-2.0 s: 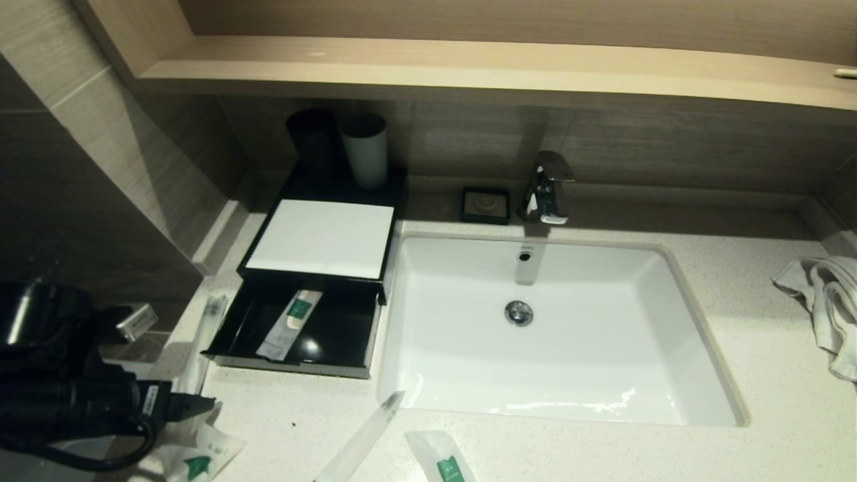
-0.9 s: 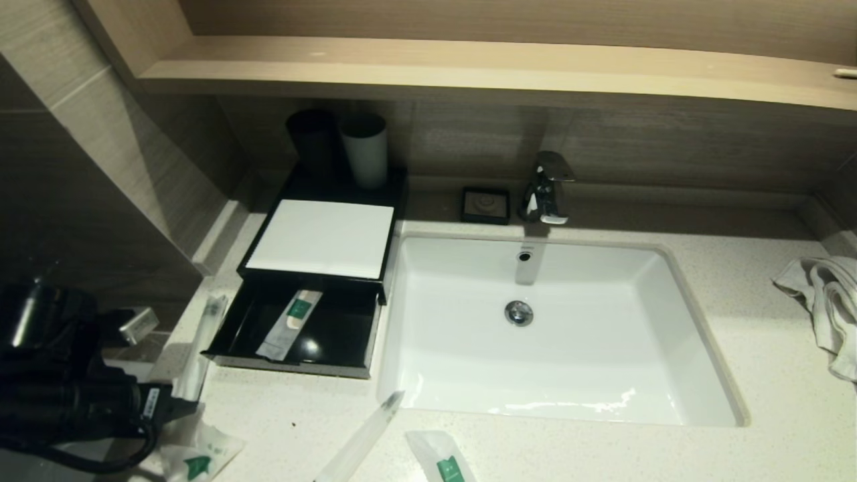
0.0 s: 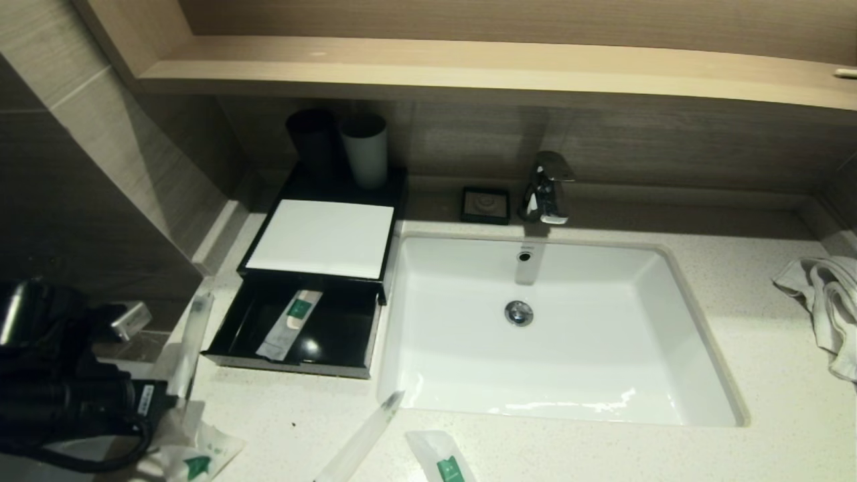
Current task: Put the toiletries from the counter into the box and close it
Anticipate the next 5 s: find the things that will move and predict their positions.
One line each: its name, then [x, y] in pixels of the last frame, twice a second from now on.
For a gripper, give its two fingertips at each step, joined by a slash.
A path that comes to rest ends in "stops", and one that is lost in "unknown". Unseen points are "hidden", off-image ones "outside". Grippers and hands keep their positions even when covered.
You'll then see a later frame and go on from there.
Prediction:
long white toiletry packet with green label: [186, 359] [180, 343] [176, 332] [191, 341] [208, 353] stops
robot's left gripper: [168, 402]/[170, 402] [156, 372]/[158, 373] [144, 343]/[146, 343] [142, 313]/[144, 313] [153, 332]/[155, 332] [163, 358]/[165, 358] [163, 375]/[165, 375] [153, 384]/[193, 385] [157, 383]/[218, 388] [158, 385]/[226, 391] [159, 390]/[230, 395]

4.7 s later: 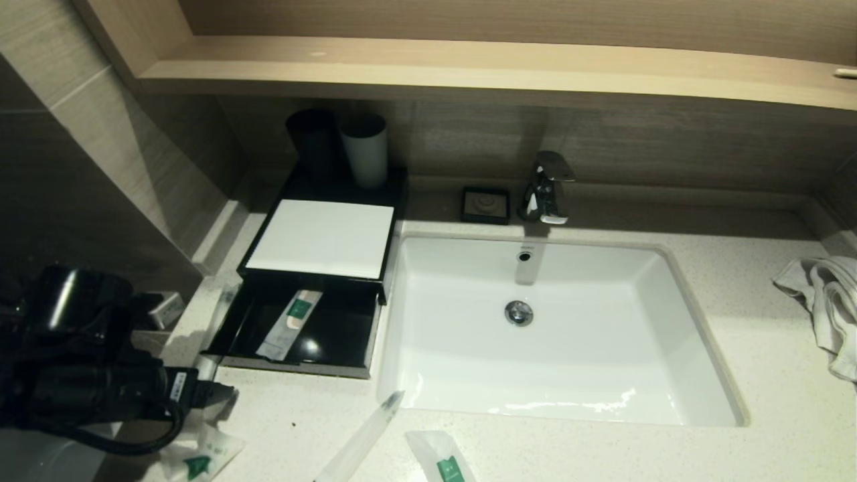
long white toiletry packet with green label: [208, 353] [208, 353] [208, 353] [208, 353] [214, 356] [213, 355] [207, 344] [194, 325] [180, 305] [166, 285] [163, 286]
robot's left gripper: [159, 387]/[228, 393] [159, 390]/[230, 396] [160, 392]/[231, 398] [162, 393]/[230, 398] [189, 395]/[202, 396] [193, 393]/[195, 393] [184, 375]/[186, 376] [169, 344]/[171, 344] [155, 311]/[157, 311] [138, 281]/[141, 281] [133, 274]/[135, 275]

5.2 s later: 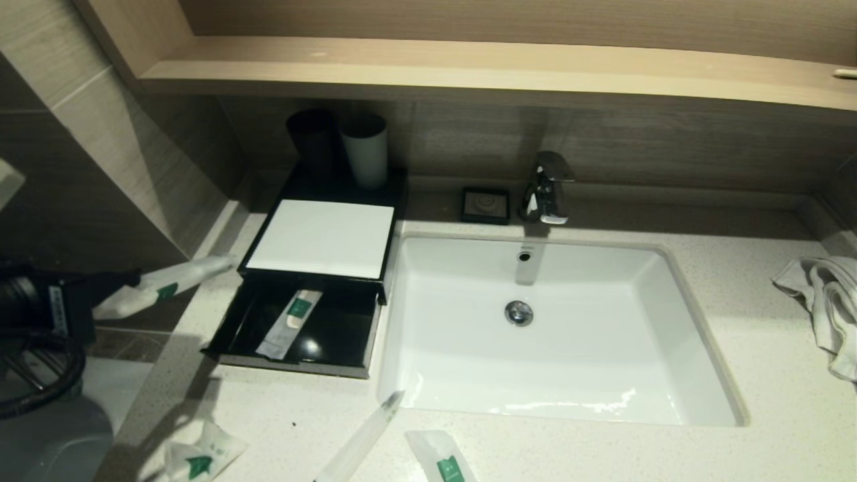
long white toiletry packet with green label: [162, 287] [174, 305] [187, 324] [201, 331] [218, 328] [231, 325] [240, 322] [250, 319] [257, 317] stops
robot's left gripper: [131, 275]/[133, 276] [131, 294]/[133, 295] [152, 314]/[154, 314] [179, 319]/[181, 319] [201, 326]/[203, 326] [219, 323]/[221, 323] [233, 327]/[234, 327] [253, 311]/[254, 312] [262, 308]/[263, 308] [267, 303]/[269, 304] [264, 300]/[269, 301]

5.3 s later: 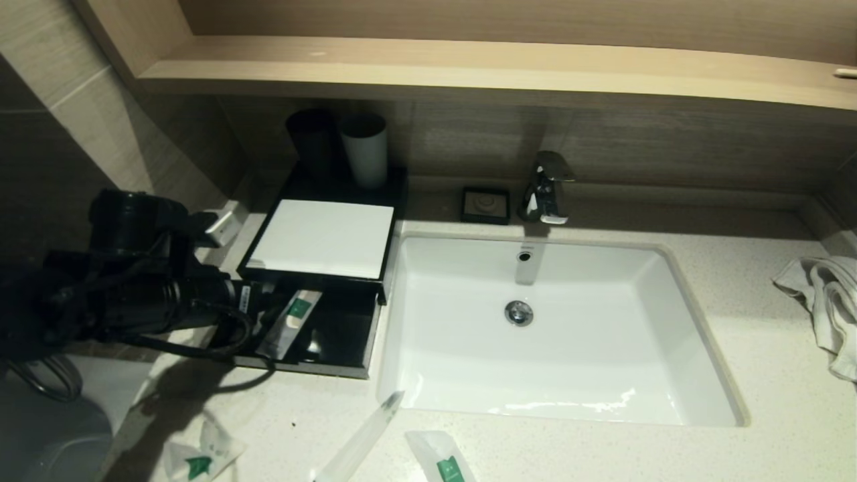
robot's left gripper: [252, 296]/[279, 300] [225, 278]/[277, 283] [200, 297]/[236, 301] [230, 335]/[232, 336] [285, 401]/[287, 402] [284, 454]/[286, 456] [283, 477]/[285, 479] [288, 478]/[289, 480] [299, 456]/[300, 458] [314, 431]/[315, 433] [291, 463]/[293, 465]

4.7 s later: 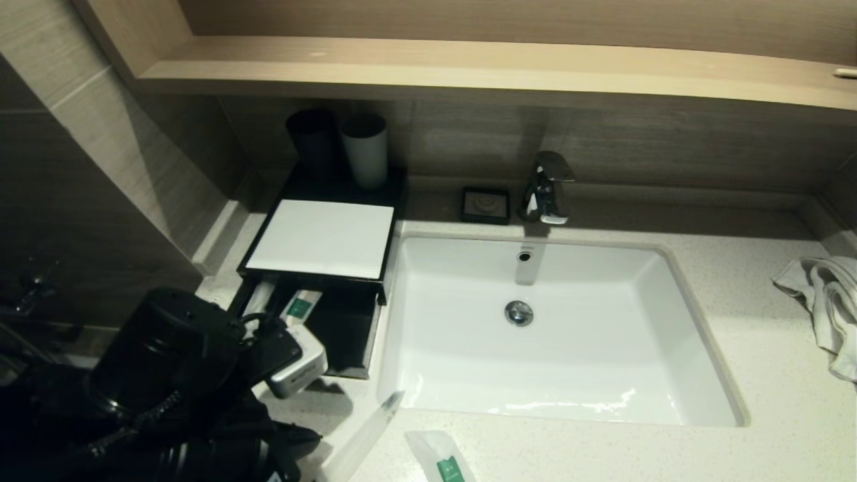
robot's left gripper: [313, 436]/[315, 438] [283, 470]/[284, 472] outside outside outside outside outside outside outside outside outside

